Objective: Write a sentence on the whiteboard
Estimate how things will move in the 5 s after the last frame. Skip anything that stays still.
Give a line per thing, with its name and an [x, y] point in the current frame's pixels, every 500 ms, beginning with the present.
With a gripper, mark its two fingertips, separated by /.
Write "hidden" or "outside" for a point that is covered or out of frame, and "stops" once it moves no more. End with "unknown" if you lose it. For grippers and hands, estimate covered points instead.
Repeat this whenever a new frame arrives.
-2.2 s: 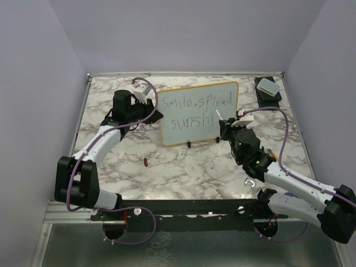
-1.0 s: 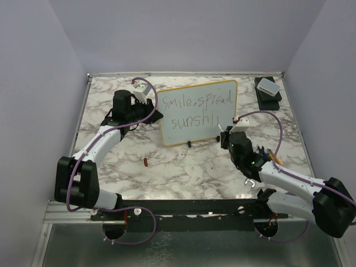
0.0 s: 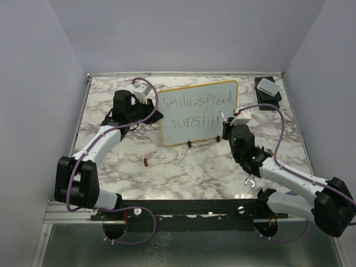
white marker pen: [226, 122] [228, 129] [229, 130] [232, 129] [235, 126] [235, 124] [231, 123] [231, 126] [233, 127] [234, 125] [232, 124]
robot's right gripper: [226, 121]/[227, 121] [227, 127]/[228, 127] [229, 129]/[230, 129] [233, 127]/[234, 127] [235, 126]/[236, 126] [236, 122]/[237, 122] [230, 122]/[231, 122] [230, 126]/[231, 126] [233, 126]/[234, 126] [234, 125]/[235, 125] [232, 123]/[233, 123]

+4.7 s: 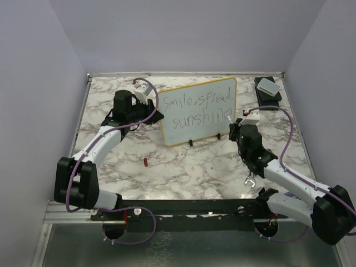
robot's left gripper: [161, 115]/[163, 115] [161, 115]/[163, 115] [161, 115]/[163, 115] [161, 115]/[163, 115] [161, 115]/[163, 115] [161, 115]/[163, 115] [161, 115]/[163, 115] [161, 115]/[163, 115] [158, 113]/[164, 115] [150, 112]/[161, 115] [137, 142]/[148, 139]

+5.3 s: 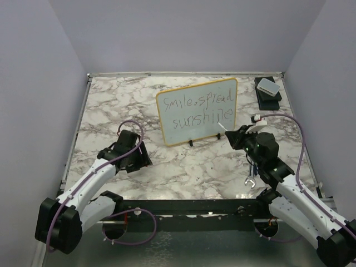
white marker pen: [228, 132] [226, 134] [224, 136] [223, 137] [222, 137] [221, 136] [221, 136] [220, 137] stops
red marker cap: [146, 162] [146, 162] [146, 162] hidden hidden [150, 161] hidden hidden hidden [151, 174] [151, 174]
robot's left gripper: [140, 167]/[151, 163] [142, 169]/[152, 163] [142, 164]/[152, 158] [155, 163]/[165, 159] [153, 151]/[165, 150] [151, 157]/[162, 157] [150, 156]/[161, 157] [147, 161]/[158, 160] [150, 167]/[158, 165] [149, 171]/[160, 171] [145, 174]/[156, 175]
robot's right gripper: [227, 132]/[228, 131] [225, 134]/[226, 134] [223, 136]/[224, 136] [221, 136]/[222, 136] [220, 136]/[221, 136] [221, 136]/[222, 136] [221, 136]/[221, 136] [220, 137]/[221, 137] stops

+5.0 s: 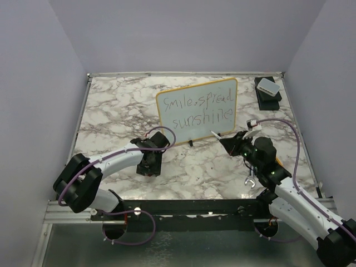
white marker pen: [222, 140] [222, 140] [222, 140] [222, 141] [220, 133] [215, 141] [210, 156] [208, 161] [207, 163] [205, 165] [203, 166]
red marker cap: [151, 174] [151, 175] [152, 176] hidden hidden [181, 156] [188, 167] [189, 170] [190, 171] [189, 172] [189, 175]
robot's left gripper: [145, 174]/[156, 175] [151, 175]/[160, 176] [152, 176]/[157, 177] [155, 175]/[155, 175] [170, 152]/[170, 152] [179, 158]/[179, 158] [187, 170]/[187, 170] [188, 172]/[188, 172] [188, 173]/[188, 173] [188, 174]/[188, 174] [187, 177]/[187, 177]
robot's right gripper: [222, 139]/[222, 139] [222, 139]/[223, 139] [222, 139]/[223, 139] [221, 140]/[222, 140] [219, 133]/[220, 133] [213, 141]/[213, 141] [211, 158]/[211, 157] [210, 161]/[210, 160] [209, 162]/[210, 162] [207, 164]/[208, 164] [203, 167]/[203, 167]

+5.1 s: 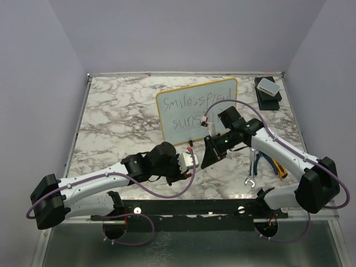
white marker pen: [203, 167] [201, 168] [197, 170] [193, 173] [190, 175] [188, 177] [186, 179] [183, 181] [185, 180] [187, 177] [202, 164]
red marker cap: [189, 175] [187, 174] [184, 177] [181, 180] [178, 182] [175, 184] [173, 186] [170, 188] [171, 186] [174, 182] [189, 164]
robot's left gripper: [187, 177]/[187, 177] [186, 176]/[186, 176] [183, 177]/[183, 177] [178, 181]/[178, 181] [175, 184]/[175, 184] [174, 184]/[174, 184] [171, 186]/[171, 186] [168, 188]/[168, 188] [180, 168]/[180, 168] [183, 159]/[186, 162] [170, 148]/[182, 156]
robot's right gripper: [202, 167]/[203, 167] [200, 168]/[200, 167] [196, 171]/[197, 171] [190, 175]/[190, 174] [187, 178]/[188, 177] [185, 179]/[186, 179] [182, 181]/[182, 181] [178, 184]/[179, 184] [178, 195]/[178, 195] [186, 177]/[187, 177] [200, 164]/[201, 164]

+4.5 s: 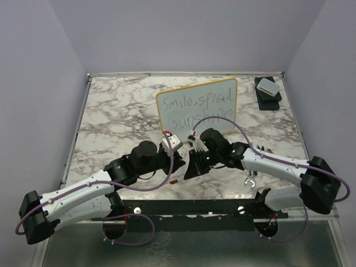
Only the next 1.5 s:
white marker pen: [187, 177] [202, 164] [197, 172] [197, 178]
red marker cap: [174, 182] [189, 164] [185, 171] [184, 176]
robot's left gripper: [183, 159]/[186, 162] [170, 148]/[182, 157] [149, 133]/[165, 137] [132, 129]/[151, 128]
robot's right gripper: [186, 178]/[186, 177] [200, 164]/[201, 164] [195, 169]/[200, 169] [206, 151]/[220, 152]

